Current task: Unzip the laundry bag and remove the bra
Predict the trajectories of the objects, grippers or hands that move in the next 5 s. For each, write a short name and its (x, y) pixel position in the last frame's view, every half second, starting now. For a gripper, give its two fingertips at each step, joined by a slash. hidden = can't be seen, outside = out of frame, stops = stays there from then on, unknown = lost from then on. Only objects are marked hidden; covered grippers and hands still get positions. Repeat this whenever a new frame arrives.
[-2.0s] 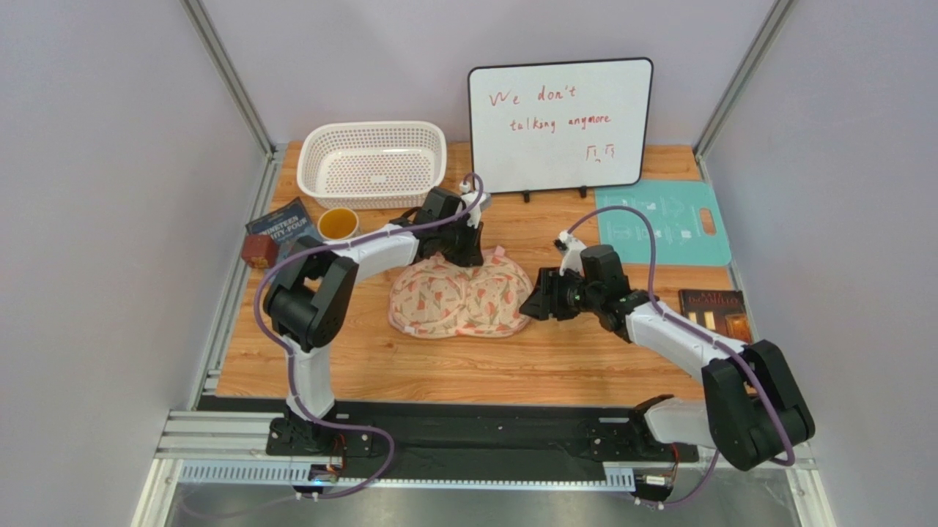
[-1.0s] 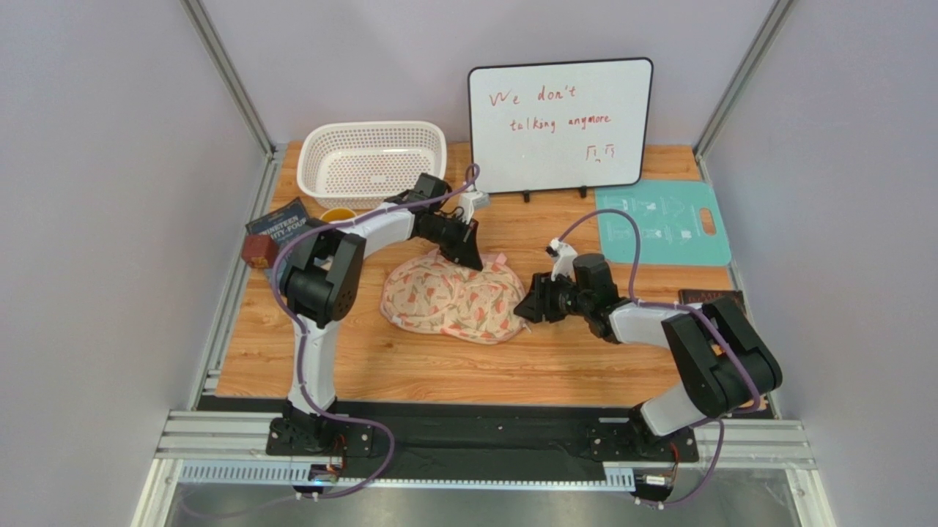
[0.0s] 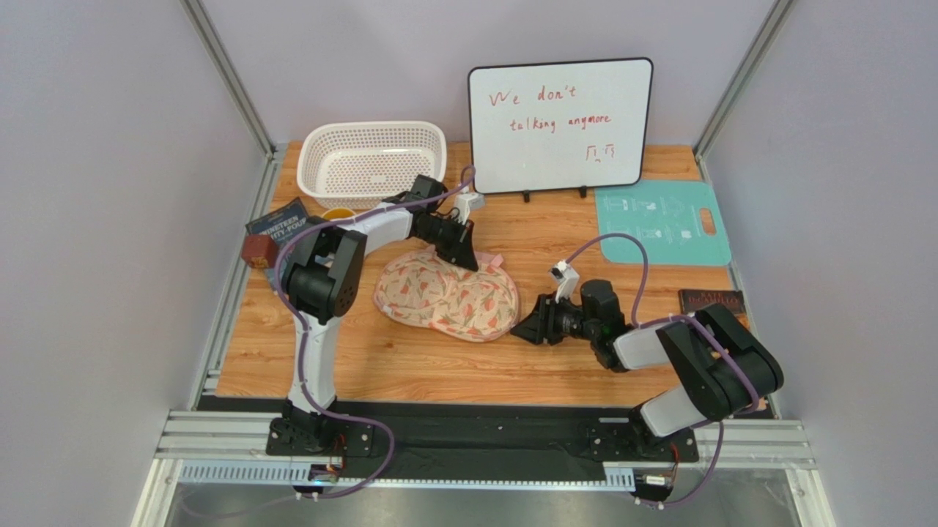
pink floral laundry bag: (447, 296) (446, 294) (443, 294) (436, 297) (427, 302) (423, 303) (425, 305) (425, 306) (425, 312) (425, 317) (426, 320)
robot's left gripper: (478, 269)/(478, 269) (478, 269)/(478, 269) (476, 269)/(476, 269) (465, 271)/(465, 271) (450, 275)/(450, 275) (441, 271)/(446, 271) (442, 245)/(470, 257) (476, 294)/(493, 315) (475, 303)/(487, 318) (481, 310)/(481, 310) (483, 307)/(483, 307)
robot's right gripper: (510, 329)/(519, 327) (505, 323)/(514, 320) (506, 328)/(507, 327) (505, 330)/(505, 330) (496, 335)/(496, 335) (490, 331)/(490, 331) (492, 341)/(492, 341) stops

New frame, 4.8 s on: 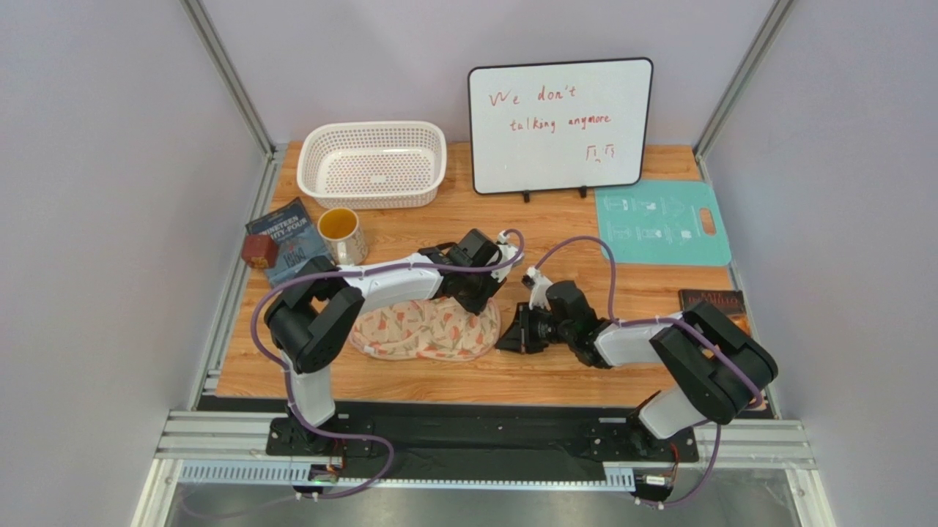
pink floral laundry bag: (425, 319) (428, 322) (432, 325) (435, 326) (435, 326) (436, 323) (456, 307) (467, 298) (463, 296) stops
robot's left gripper: (482, 308)/(482, 308) (483, 306)/(483, 306) (486, 299)/(486, 299) (487, 296)/(487, 296) (488, 293)/(488, 293) (487, 284)/(487, 284) (493, 260)/(493, 260) (487, 236)/(516, 233) (447, 244)/(484, 252) (423, 309)/(457, 317) (437, 325)/(469, 331)
robot's right gripper: (496, 344)/(496, 344) (498, 346)/(498, 346) (497, 346)/(497, 346) (498, 345)/(498, 345) (495, 349)/(495, 349) (493, 341)/(505, 340) (507, 329)/(532, 327) (516, 329)/(542, 328) (495, 317)/(521, 317) (474, 303)/(499, 303) (473, 283)/(497, 282)

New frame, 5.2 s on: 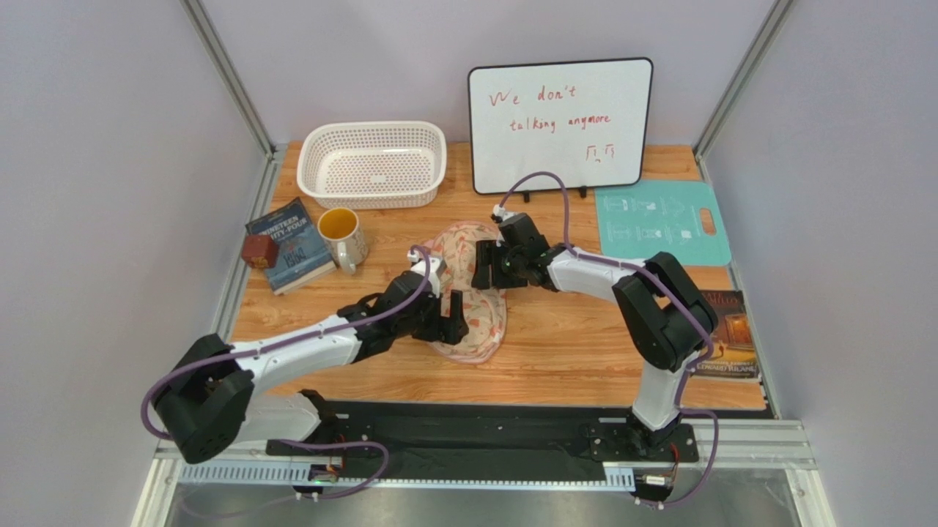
pink floral laundry bag: (460, 293) (462, 293) (462, 293) (465, 293) (463, 293) (462, 290) (465, 290) (481, 291) (480, 290) (484, 291) (494, 293)
robot's left gripper: (433, 322)/(467, 328) (385, 284)/(419, 284) (385, 321)/(416, 320) (395, 316)/(419, 315) (417, 314)/(420, 313) (418, 287)/(418, 287) (451, 285)/(451, 285) (480, 287)/(480, 287) (499, 275)/(499, 275) (532, 293)/(532, 293) (560, 306)/(560, 306)
robot's right gripper: (474, 283)/(497, 282) (490, 265)/(513, 259) (522, 312)/(546, 308) (526, 321)/(551, 318) (527, 321)/(551, 318) (526, 324)/(551, 321) (530, 319)/(555, 320) (540, 314)/(567, 316) (542, 317)/(568, 318) (567, 318)/(594, 322) (595, 314)/(622, 323)

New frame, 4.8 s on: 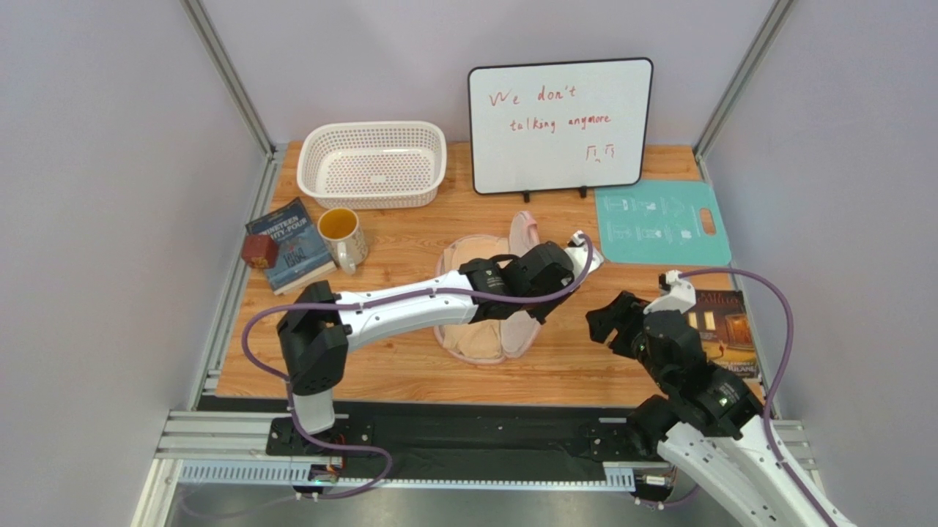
robot's left gripper: (552, 301)/(552, 301) (560, 301)/(583, 329) (542, 269)/(573, 302) (435, 291)/(470, 313) (430, 303)/(465, 322) (427, 300)/(463, 317) (448, 289)/(484, 303) (447, 301)/(481, 315) (462, 305)/(466, 306) (450, 301)/(468, 307) (455, 308)/(460, 310)
robot's right gripper: (589, 315)/(617, 323) (600, 315)/(628, 325) (568, 308)/(596, 314) (519, 324)/(544, 326) (519, 327)/(545, 331) (530, 318)/(556, 322) (529, 302)/(557, 304) (538, 299)/(566, 301) stops

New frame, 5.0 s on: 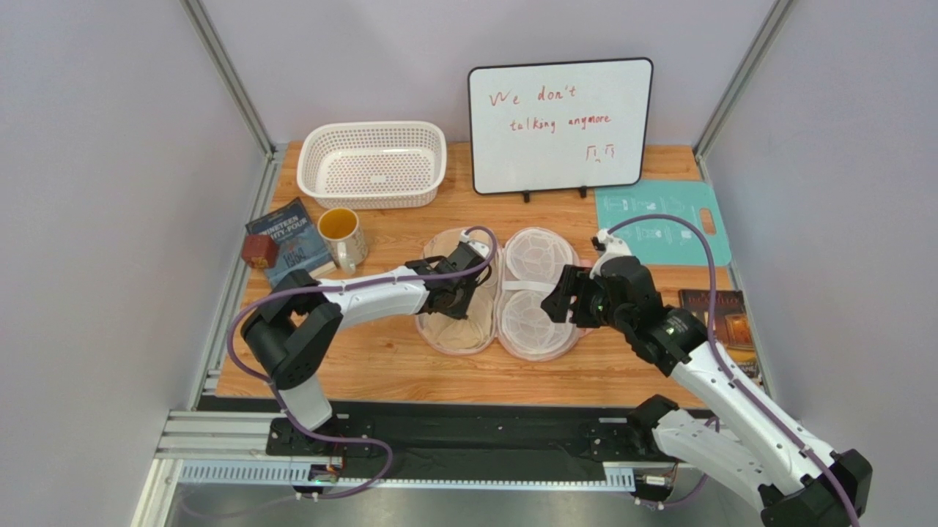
beige bra: (459, 290) (458, 292) (455, 282) (429, 230) (396, 166) (377, 137) (380, 172) stops
robot's left gripper: (455, 308)/(460, 310) (453, 299)/(453, 299) (453, 272)/(453, 272) (433, 218)/(433, 218) (386, 131)/(386, 131) (371, 107)/(371, 107) (349, 123)/(390, 124) (326, 105)/(375, 109) (392, 226)/(429, 236) (404, 278)/(440, 290) (401, 302)/(436, 313)
robot's right gripper: (544, 304)/(571, 306) (544, 304)/(572, 306) (544, 304)/(572, 306) (545, 306)/(573, 308) (546, 305)/(574, 306) (548, 308)/(576, 309) (551, 310)/(579, 311) (553, 310)/(582, 312) (555, 309)/(585, 312) (569, 309)/(598, 318) (568, 328)/(597, 337)

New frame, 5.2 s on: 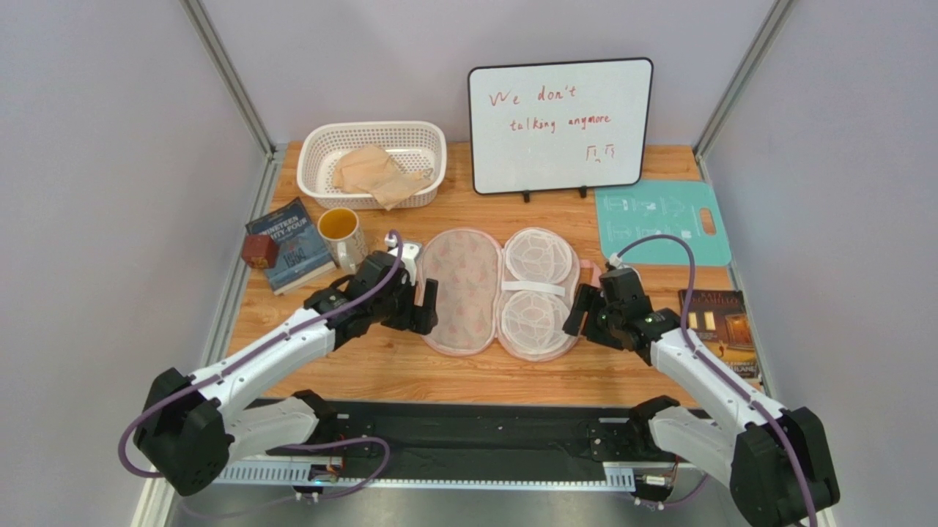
pink floral laundry bag: (500, 293) (500, 293) (500, 293) (500, 293) (484, 288) (471, 288) (481, 295) (484, 297) stops
robot's left gripper: (401, 311)/(436, 320) (406, 321)/(436, 326) (409, 313)/(427, 314) (421, 314)/(421, 314) (407, 279)/(407, 279) (425, 267)/(425, 267) (463, 290)/(463, 290) (495, 302)/(495, 302) (512, 310)/(512, 310) (505, 288)/(539, 311) (421, 278)/(458, 292)

